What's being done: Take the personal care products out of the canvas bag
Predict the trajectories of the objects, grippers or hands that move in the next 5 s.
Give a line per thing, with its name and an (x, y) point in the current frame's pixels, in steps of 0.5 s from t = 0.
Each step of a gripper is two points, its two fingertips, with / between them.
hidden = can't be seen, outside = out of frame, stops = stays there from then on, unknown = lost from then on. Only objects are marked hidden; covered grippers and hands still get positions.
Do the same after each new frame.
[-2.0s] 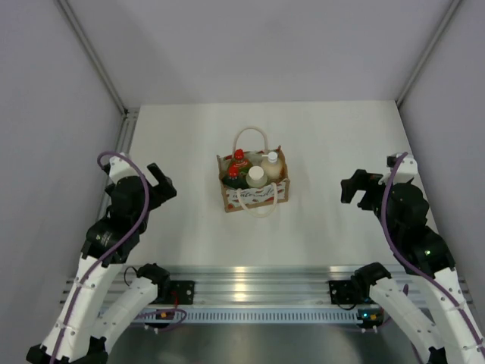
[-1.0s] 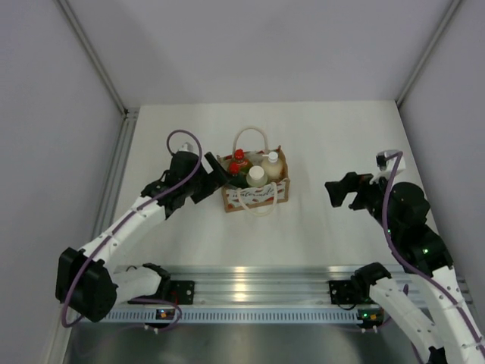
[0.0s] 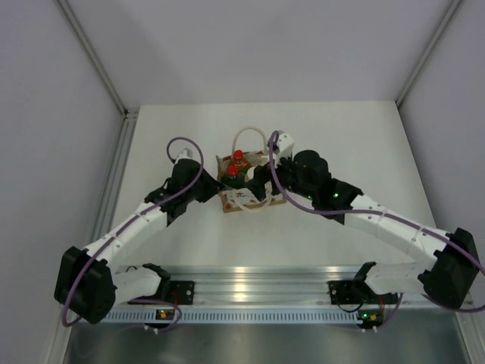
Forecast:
dark green bottle with red cap: (233, 187) (233, 187) (233, 187) (233, 187) (233, 187) (233, 187) (233, 182) (234, 170) (236, 155) (276, 128) (315, 136)
right gripper: (249, 187)/(261, 199) (224, 181)/(239, 190) (226, 177)/(236, 187) (225, 177)/(235, 186) (225, 177)/(234, 184) (224, 176)/(233, 183) (225, 169)/(234, 176) (224, 150)/(235, 156) (226, 130)/(239, 137) (273, 100)/(285, 108) (312, 109)/(325, 115)

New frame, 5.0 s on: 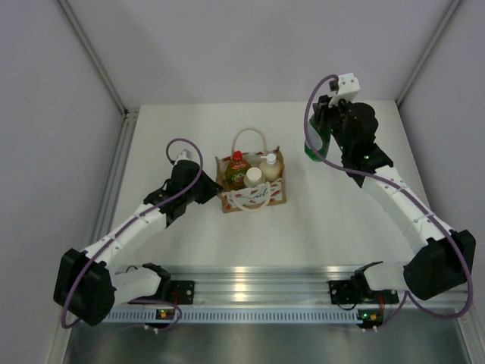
dark green bottle with red cap: (318, 137) (315, 147) (310, 150) stops
right gripper: (315, 110)/(327, 116) (315, 122)/(326, 128) (309, 125)/(321, 135) (291, 127)/(309, 145) (250, 160)/(263, 178) (238, 166)/(246, 182) (231, 158)/(239, 170) (230, 159)/(239, 167) (230, 159)/(239, 168) (230, 156)/(239, 163) (231, 148)/(241, 155)

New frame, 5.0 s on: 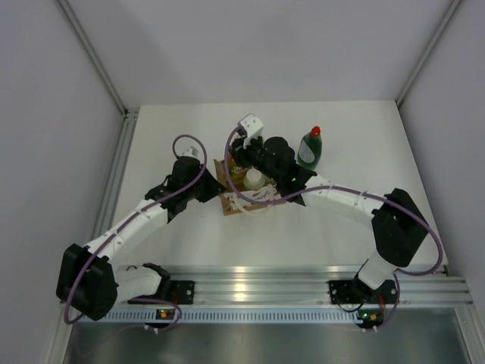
yellow bottle with red cap: (240, 166) (239, 150) (266, 137) (326, 138) (345, 150) stops
right gripper: (231, 148)/(241, 155) (229, 127)/(242, 134) (261, 109)/(274, 116) (327, 105)/(340, 114) (351, 123)/(361, 129) (348, 125)/(358, 131) (344, 128)/(355, 133) (323, 135)/(340, 142) (287, 139)/(299, 157) (266, 160)/(275, 179) (265, 158)/(275, 174)

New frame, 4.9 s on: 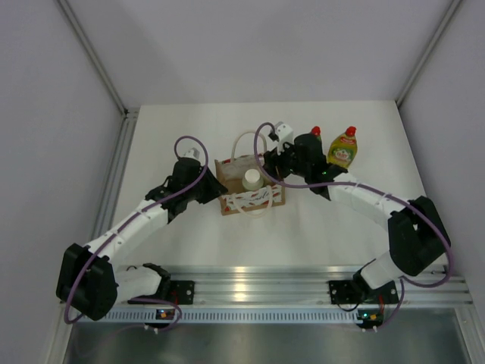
cream pump bottle: (269, 173) (269, 173) (269, 173) (267, 174) (266, 174) (265, 174) (268, 171) (268, 162) (280, 153) (303, 177) (309, 194)
right gripper: (265, 158)/(275, 174) (264, 157)/(273, 171) (262, 157)/(271, 169) (262, 159)/(270, 170) (261, 161)/(270, 171) (261, 160)/(270, 169) (264, 156)/(273, 164) (262, 145)/(275, 152) (271, 131)/(284, 140) (300, 158)/(311, 166) (308, 177)/(317, 184)

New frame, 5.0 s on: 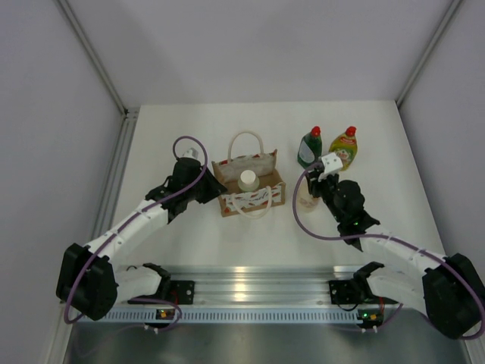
pale green bottle with white cap: (249, 187) (249, 187) (249, 187) (249, 187) (249, 187) hidden hidden (249, 184) (256, 171) (290, 143) (334, 169)
left gripper: (227, 189)/(228, 192) (227, 189)/(228, 192) (227, 189)/(229, 192) (228, 190)/(230, 193) (228, 190)/(230, 193) (228, 190)/(230, 193) (227, 190)/(230, 193) (219, 178)/(232, 191) (213, 164)/(233, 189) (212, 161)/(234, 185) (198, 154)/(223, 175)
right gripper: (308, 177)/(318, 184) (290, 165)/(301, 181) (263, 169)/(276, 188) (239, 176)/(255, 193) (236, 181)/(255, 183) (239, 187)/(256, 185) (240, 187)/(257, 184) (240, 181)/(258, 178) (248, 170)/(265, 167) (287, 137)/(298, 156) (328, 167)/(344, 175)

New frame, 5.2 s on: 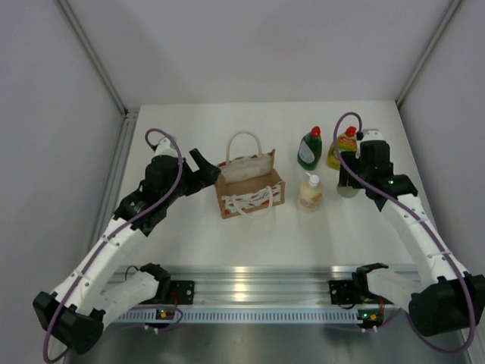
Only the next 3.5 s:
pale green bottle with white cap: (349, 181) (343, 189) stops
left gripper: (193, 151)/(219, 171) (171, 163)/(160, 174) (168, 168)/(156, 178) (168, 167)/(155, 178) (163, 165)/(151, 177) (147, 172)/(134, 184) (144, 181)/(131, 193) (145, 185)/(131, 197)
right gripper: (342, 180)/(360, 183) (335, 189)/(353, 190) (331, 189)/(353, 191) (334, 183)/(356, 187) (350, 188)/(369, 192) (364, 206)/(381, 211) (366, 213)/(383, 219) (367, 215)/(383, 221)

